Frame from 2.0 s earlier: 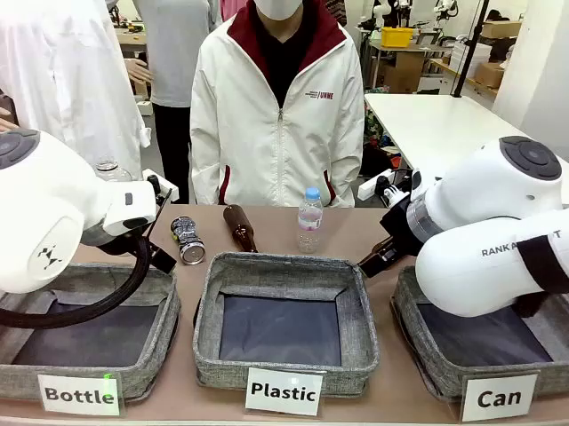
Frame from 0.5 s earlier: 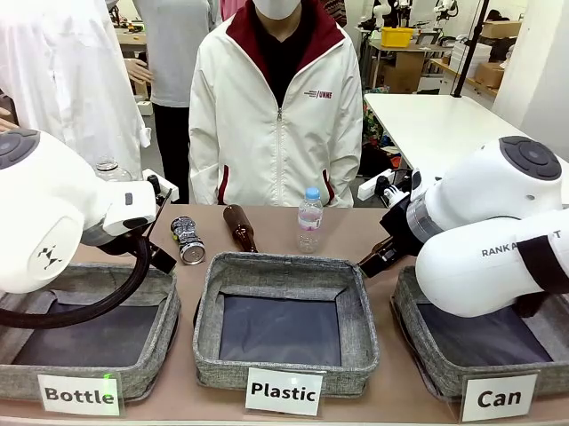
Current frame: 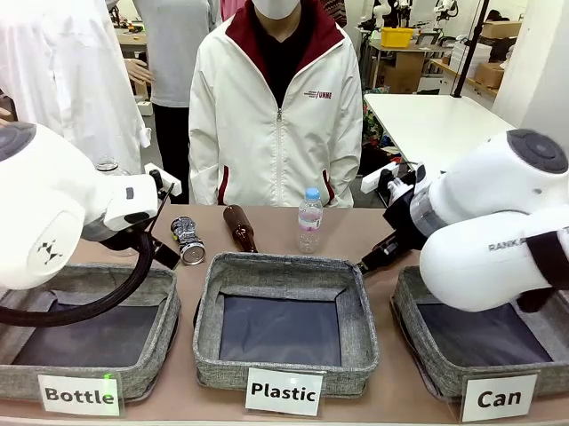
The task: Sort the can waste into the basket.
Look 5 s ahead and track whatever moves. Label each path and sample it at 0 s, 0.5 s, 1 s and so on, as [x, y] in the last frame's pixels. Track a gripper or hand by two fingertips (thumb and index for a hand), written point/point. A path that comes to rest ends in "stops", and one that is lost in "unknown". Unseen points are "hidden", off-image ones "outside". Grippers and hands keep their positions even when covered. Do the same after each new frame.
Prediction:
large clear plastic bottle: [117, 209] [117, 209] [117, 209] [117, 209] [117, 209] [117, 210] [117, 210] [116, 209] [196, 204] [284, 278] [284, 303]
hand on the left: outside outside outside outside outside [210, 207]/[195, 209] [170, 212]/[139, 202] [138, 214]/[93, 195] [217, 208]/[187, 184] [277, 254]/[286, 267] [250, 231]/[252, 242]
robot's left gripper: [173, 266]/[142, 246] [162, 237]/[130, 231] outside outside outside stops
robot's right gripper: [391, 242]/[360, 262] [422, 228]/[385, 230] [547, 207]/[537, 173] outside outside outside outside/[527, 189] outside/[524, 192] [532, 206]/[486, 190] [499, 226]/[460, 211] [476, 248]/[439, 233]

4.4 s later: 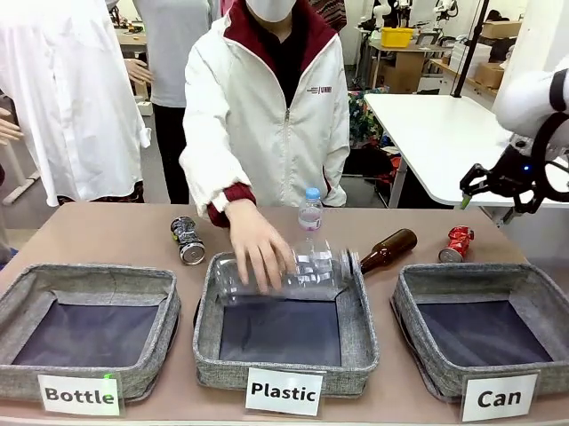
large clear plastic bottle: [284, 273] [284, 298] [283, 322] [283, 335] stops
small water bottle with blue cap: [309, 221] [309, 221] [309, 221] [309, 221] [309, 221] [309, 221] [309, 221] [309, 221] [309, 221] [309, 221] [314, 208]
crushed red can: [456, 245] [456, 245] [456, 245] [457, 245] [460, 237] [488, 219] [525, 216] [531, 231] [536, 246] [537, 248] [479, 346]
hand on the left: [283, 258]/[293, 272] [255, 236]/[259, 247] [228, 213]/[224, 223] outside outside outside outside outside outside outside outside
hand on the right: outside outside outside outside outside outside outside outside [320, 196]/[324, 210] [296, 216]/[329, 225] [297, 216]/[321, 219]
robot's right gripper: [503, 222]/[463, 207] [480, 246]/[442, 231] [469, 248]/[442, 237] [463, 249]/[448, 243] [462, 248]/[449, 243] [483, 208]/[469, 204] [537, 229]/[527, 230] [565, 253]/outside [520, 243]/[537, 256] [513, 232]/[554, 265] [511, 229]/[549, 259]

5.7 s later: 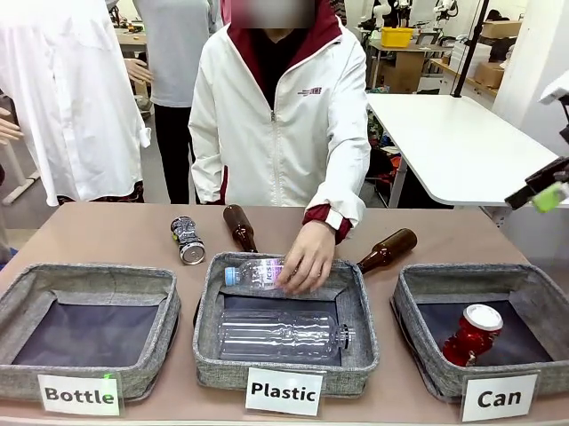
small water bottle with blue cap: [269, 274] [283, 306] stops
hand on the left: outside outside outside outside outside outside [251, 188]/[246, 197] [257, 234]/[241, 247] [257, 235]/[241, 248] [257, 229]/[239, 242] [257, 227]/[238, 241]
hand on the right: [284, 263]/[276, 284] [305, 185]/[308, 191] outside outside outside outside outside outside outside [330, 201]/[338, 208] [327, 194]/[332, 201]
robot's left gripper: outside outside outside outside outside [3, 147]/[8, 180] [158, 175]/[123, 176] [158, 185]/[122, 188] [122, 158]/[91, 172] outside outside
robot's right gripper: [508, 206]/[531, 208] [513, 171]/[533, 122] [507, 164]/[524, 110] [509, 166]/[526, 113] stops

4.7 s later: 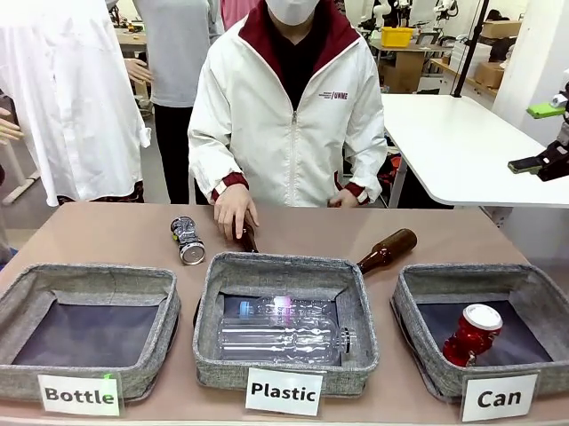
brown glass bottle: [243, 231] [243, 231] [239, 221] [190, 220] [152, 253] [120, 293] [103, 317] [106, 313] stops
hand on the left: [258, 225]/[238, 238] [256, 228]/[238, 243] [252, 221]/[233, 236] [202, 216]/[178, 230] [171, 235]/[148, 251] [148, 259]/[128, 278] [169, 246]/[155, 261] [220, 205]/[213, 213] outside outside outside
hand on the right: [330, 201]/[338, 208] [325, 189]/[328, 196] [316, 183]/[317, 191] [307, 181]/[308, 189] [304, 181]/[305, 189] [303, 180]/[303, 188] [298, 182]/[299, 190] [285, 183]/[286, 191] [280, 182]/[280, 190] [284, 182]/[285, 190] [314, 189]/[317, 197]
robot's left gripper: outside outside [60, 160]/[39, 187] [106, 174]/[76, 194] outside outside outside [55, 166]/[18, 187] [161, 213]/[116, 219] [180, 219]/[137, 225] [199, 218]/[159, 233]

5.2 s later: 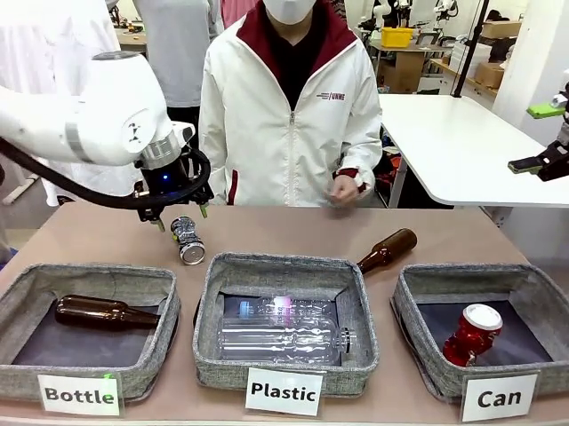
brown glass bottle: [388, 250] [364, 230] [339, 210] [280, 221] [197, 254] [113, 288] [80, 323] [86, 327] [92, 331] stops
hand on the left: outside outside [256, 185]/[250, 189] [224, 206]/[213, 215] [171, 240]/[152, 257] [117, 274]/[90, 300] [100, 298]/[74, 329] [149, 260]/[131, 281] [197, 221]/[187, 233] outside outside
hand on the right: [333, 193]/[337, 201] [329, 192]/[337, 206] [325, 191]/[336, 210] [318, 185]/[329, 204] [309, 176]/[316, 191] [300, 167]/[304, 178] [294, 165]/[295, 174] [286, 166]/[287, 176] [279, 167]/[279, 177] [268, 165]/[268, 176] [270, 164]/[271, 175]
robot's left gripper: [203, 217]/[165, 229] [207, 216]/[169, 221] [201, 221]/[163, 230] [206, 226]/[170, 237] [164, 195]/[127, 213] outside outside outside outside [51, 176]/[14, 208] [183, 203]/[139, 215]

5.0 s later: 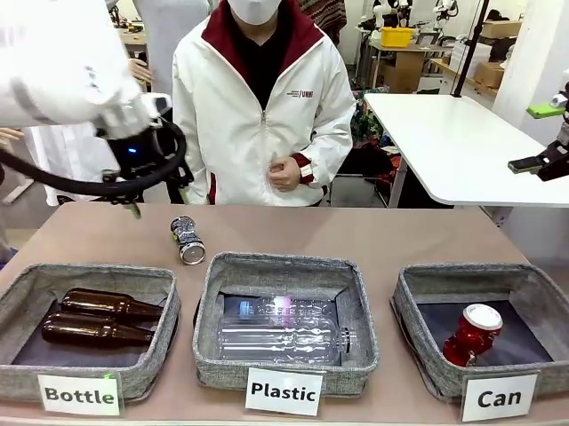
crushed black and silver can: [188, 241] [188, 241] [188, 241] [188, 241] [188, 241] [188, 239] [179, 228] [133, 219] [76, 256] [93, 246] [145, 223]
hand on the right: [270, 164]/[271, 175] [278, 166]/[279, 175] [292, 167]/[292, 176] [295, 168]/[295, 177] stops
robot's left gripper: [183, 203]/[139, 215] [204, 218]/[163, 224] [205, 226]/[167, 231] [205, 228]/[168, 237] [204, 239]/[176, 246] [194, 244]/[186, 246] [193, 228]/[177, 232] [143, 219]/[124, 220] [72, 284]/[64, 276] [84, 267]/[74, 259] [241, 228]/[233, 209]
robot's right gripper: [510, 166]/[528, 113] [510, 166]/[528, 113] [510, 166]/[528, 113] [510, 166]/[528, 113] [510, 166]/[528, 113] [510, 166]/[528, 113] [510, 166]/[528, 113] [510, 166]/[528, 113] [510, 166]/[528, 113] [510, 166]/[528, 113] outside

